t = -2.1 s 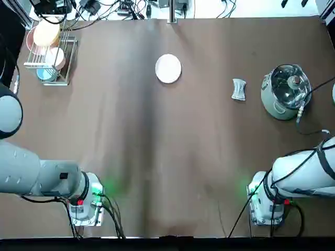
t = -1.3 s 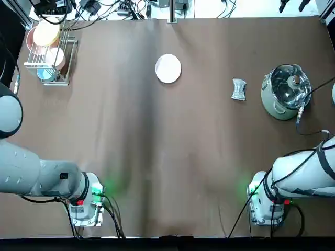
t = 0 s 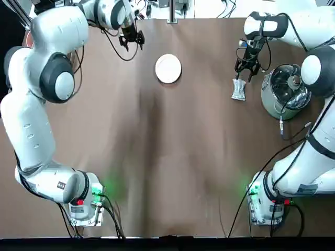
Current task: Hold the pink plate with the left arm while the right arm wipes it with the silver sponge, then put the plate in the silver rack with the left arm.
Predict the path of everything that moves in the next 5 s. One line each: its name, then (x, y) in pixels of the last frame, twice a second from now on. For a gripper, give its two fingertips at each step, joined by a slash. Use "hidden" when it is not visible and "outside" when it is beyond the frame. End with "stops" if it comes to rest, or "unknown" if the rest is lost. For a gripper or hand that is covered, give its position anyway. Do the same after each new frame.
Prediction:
silver sponge: (239, 89) (239, 89) (239, 90) (240, 92) (236, 83) (231, 73) (224, 71) (208, 68) (189, 67) (179, 68) (174, 73)
left gripper: (128, 51)/(142, 50) (140, 60)/(152, 57) (148, 68)/(158, 65) (153, 70)/(157, 68) (155, 70)/(158, 68) stops
right gripper: (237, 79)/(249, 82) (237, 88)/(245, 90) (238, 91)/(243, 93) (239, 92)/(242, 93) (236, 83)/(238, 84) (231, 73)/(234, 74) (224, 70)/(226, 71) (208, 66)/(210, 67) (189, 65)/(191, 67) (179, 67)/(181, 69) (173, 73)/(175, 75)

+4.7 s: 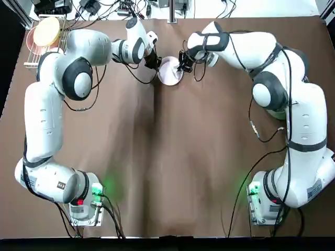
silver sponge: (177, 70) (172, 74) (174, 65) (174, 68) (173, 70) (172, 72) (172, 73) (171, 73) (171, 72) (175, 71) (183, 68)
right gripper: (177, 68)/(179, 71) (171, 75)/(173, 77) (173, 63)/(175, 65) (173, 67)/(175, 69) (172, 69)/(174, 71) (171, 71)/(173, 73) (171, 73)/(173, 75) (170, 72)/(172, 74) (170, 72)/(172, 74) (175, 70)/(177, 72) (183, 67)/(185, 68)

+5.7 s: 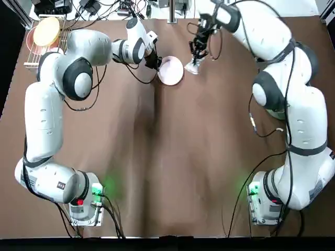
pale pink plate: (170, 71) (165, 54) (144, 38) (113, 29) (83, 26) (55, 25) (42, 23) (39, 27) (41, 28) (44, 25) (45, 26)
silver sponge: (194, 64) (229, 70) (242, 83) (241, 92) stops
left gripper: (158, 71)/(160, 68) (152, 55)/(154, 53) (130, 39)/(132, 36) (97, 30)/(99, 27) (67, 30)/(69, 28) (39, 33)/(42, 32) (28, 36)/(30, 34) (27, 41)/(29, 39) (29, 42)/(31, 39) (33, 40)/(35, 38) (32, 40)/(36, 35)
right gripper: (193, 63)/(196, 64) (229, 70)/(231, 71) (241, 84)/(244, 85) (240, 88)/(246, 90) (249, 66)/(260, 68) (269, 27)/(285, 31) (277, 9)/(297, 10) outside outside (283, 9)/(304, 9) (284, 8)/(305, 8)

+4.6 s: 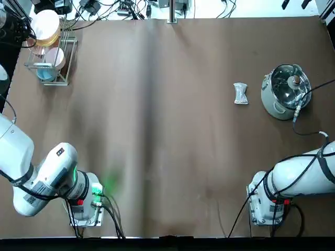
left gripper: (33, 39)/(36, 37) (32, 41)/(36, 34) (30, 42)/(36, 31) (28, 43)/(36, 27) (27, 34)/(37, 23) (32, 21)/(45, 17) outside outside outside (59, 19)/(80, 18) (58, 19)/(79, 17)

